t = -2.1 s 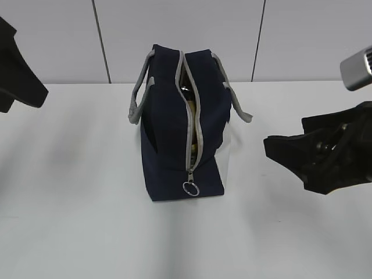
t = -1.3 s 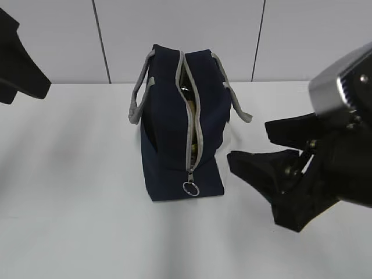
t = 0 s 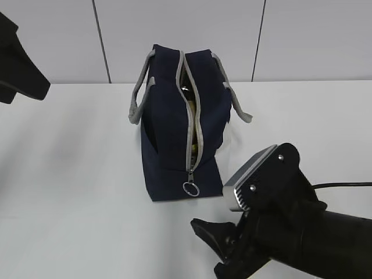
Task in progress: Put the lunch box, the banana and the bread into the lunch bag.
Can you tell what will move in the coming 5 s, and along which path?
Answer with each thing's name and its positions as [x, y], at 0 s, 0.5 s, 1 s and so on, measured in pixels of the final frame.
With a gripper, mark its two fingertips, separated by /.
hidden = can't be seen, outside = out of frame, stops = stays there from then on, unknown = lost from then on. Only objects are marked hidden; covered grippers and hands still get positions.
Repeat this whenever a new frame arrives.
robot's right gripper: [197, 228]/[221, 198] [201, 222]/[222, 197] [186, 214]/[202, 195] [192, 195]/[202, 184] [185, 210]/[194, 199] [182, 203]/[190, 193] [189, 194]/[189, 194] [190, 194]/[190, 194] [190, 193]/[190, 193] [195, 188]/[195, 188] [197, 190]/[197, 190]

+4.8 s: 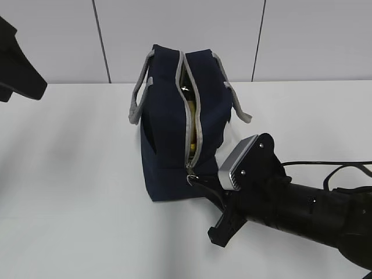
navy lunch bag: [185, 123] [185, 122] [185, 121] [184, 117] [182, 112] [182, 108] stops
robot's left gripper: [14, 93]/[40, 90] [14, 92]/[40, 90] [15, 91]/[41, 88] [15, 89]/[41, 87] [23, 79]/[48, 77] [59, 91]/[79, 93] [70, 91]/[86, 89] [81, 94]/[95, 93] [82, 96]/[96, 94] [85, 91]/[99, 90] [87, 88]/[100, 88]
robot's right gripper: [195, 184]/[195, 184] [194, 175]/[194, 175] [194, 170]/[194, 170] [183, 151]/[183, 151] [175, 115]/[175, 115] [175, 74]/[175, 74] [176, 59]/[176, 59] [176, 47]/[176, 47] [180, 42]/[180, 42] [178, 30]/[178, 30] [176, 13]/[176, 13]

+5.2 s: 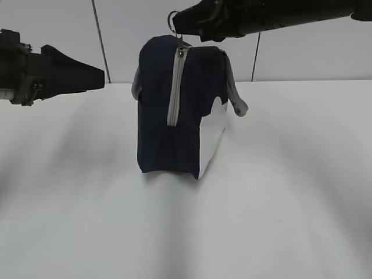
navy lunch bag: [181, 105] [181, 110] [181, 110] [181, 110] [182, 111] [182, 111] [181, 110] [181, 114] [180, 116] [180, 119] [179, 124]
robot's left gripper: [91, 82]/[104, 79] [116, 89]/[125, 84] [141, 86]/[152, 81] [146, 92]/[156, 87] [155, 89]/[160, 87] [158, 91]/[158, 91] [157, 91]/[158, 91] [157, 100]/[157, 100] [158, 110]/[158, 110] [157, 115]/[157, 115] [155, 126]/[155, 126]
robot's right gripper: [176, 25]/[176, 25] [178, 37]/[178, 37] [178, 37]/[178, 37] [178, 38]/[178, 38] [178, 38]/[178, 38] [176, 37]/[176, 37] [171, 29]/[171, 29] [184, 12]/[184, 12] [178, 8]/[178, 8] [196, 15]/[196, 15] [189, 24]/[189, 24]

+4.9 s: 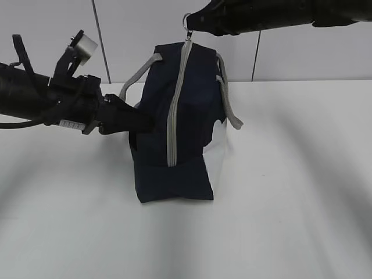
navy lunch bag: [179, 123] [178, 126] [177, 128] [180, 126] [182, 126] [184, 126] [184, 127] [184, 127] [184, 126] [186, 124] [190, 120]
robot's left gripper: [155, 125]/[155, 125] [155, 132]/[155, 132] [152, 139]/[152, 139] [158, 116]/[161, 116] [151, 62]/[161, 55] [142, 32]/[156, 22] [161, 52]/[174, 42] [167, 60]/[180, 51] [168, 59]/[177, 52] [176, 55]/[177, 55] [184, 52]/[184, 51]
robot's right gripper: [190, 23]/[190, 23] [180, 26]/[180, 26] [179, 41]/[179, 41] [174, 36]/[174, 36] [189, 32]/[189, 32] stops

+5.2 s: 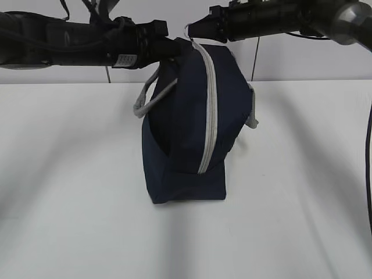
robot's left gripper: [182, 48]/[183, 48] [184, 47]/[185, 47] [182, 48]/[183, 47] [182, 48]/[183, 47] [182, 47]/[192, 39] [160, 27]/[172, 15] [111, 41]/[127, 33] [62, 72]/[79, 69] [21, 90]/[41, 87] outside/[1, 150] outside
robot's right gripper: [191, 32]/[191, 32] [191, 49]/[191, 49] [190, 61]/[190, 61] [190, 62]/[190, 62] [192, 51]/[203, 57] [195, 8]/[207, 15] outside [225, 6]/[242, 9] [219, 64]/[242, 52] [277, 105]/[301, 88] [289, 121]/[317, 104]

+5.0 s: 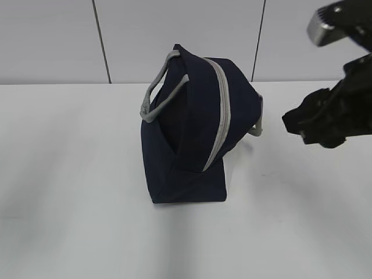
robot's right gripper: [287, 125]/[313, 109] [356, 149]/outside outside stops

